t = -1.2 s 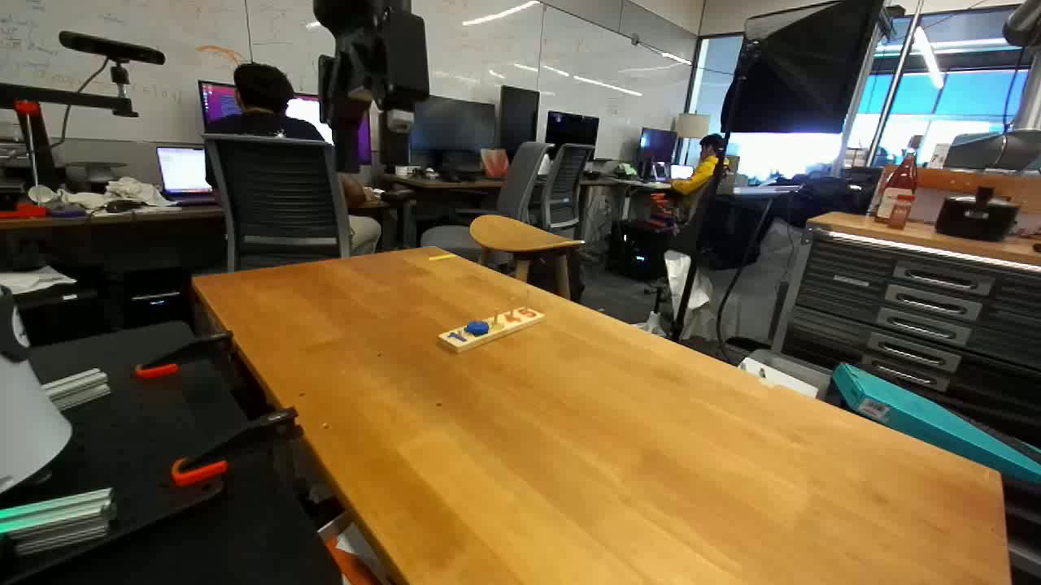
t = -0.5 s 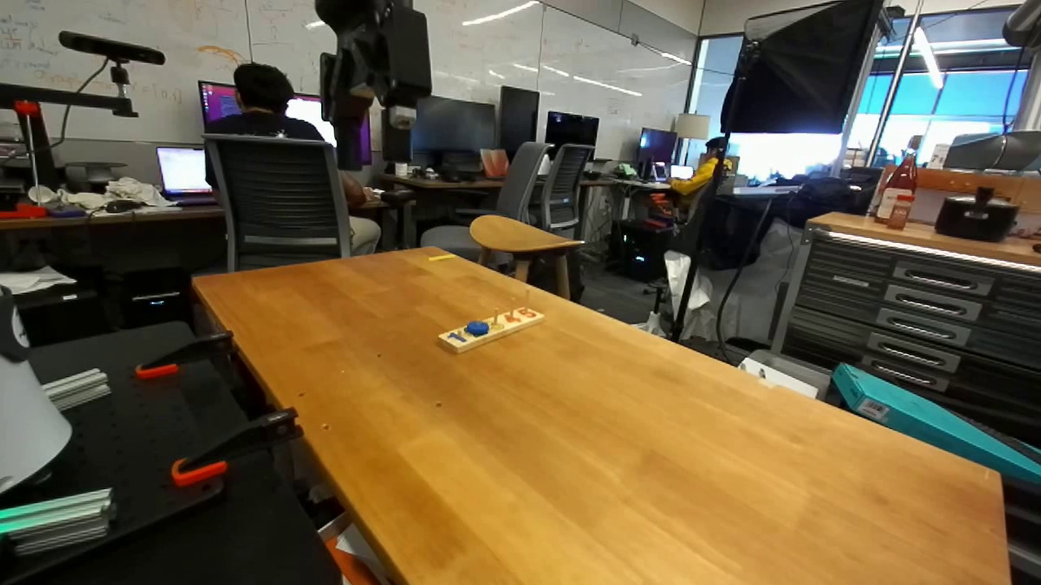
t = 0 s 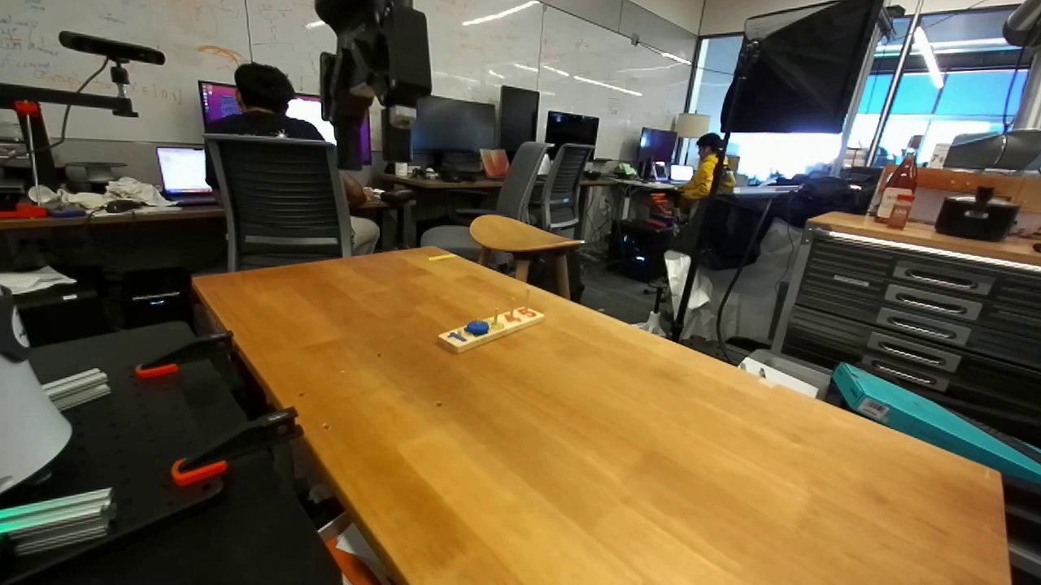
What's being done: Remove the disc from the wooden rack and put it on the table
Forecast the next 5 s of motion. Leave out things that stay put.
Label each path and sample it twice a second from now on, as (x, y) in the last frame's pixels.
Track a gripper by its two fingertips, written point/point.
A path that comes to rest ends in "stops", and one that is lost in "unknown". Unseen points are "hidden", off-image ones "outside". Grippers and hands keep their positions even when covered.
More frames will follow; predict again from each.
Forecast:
blue disc: (477, 328) (477, 328) (477, 328) (477, 328) (477, 328) (477, 328) (482, 328) (519, 330) (556, 332) (565, 360) (545, 395)
robot gripper: (350, 169)/(398, 164) (372, 209)/(420, 208) (397, 248)/(443, 250) (434, 280)/(473, 289) (463, 308)/(494, 321) (468, 323)/(493, 333) (478, 327)/(496, 333) (516, 329)/(534, 335) (553, 330)/(572, 337) (563, 358)/(581, 366) (530, 349)/(558, 360)

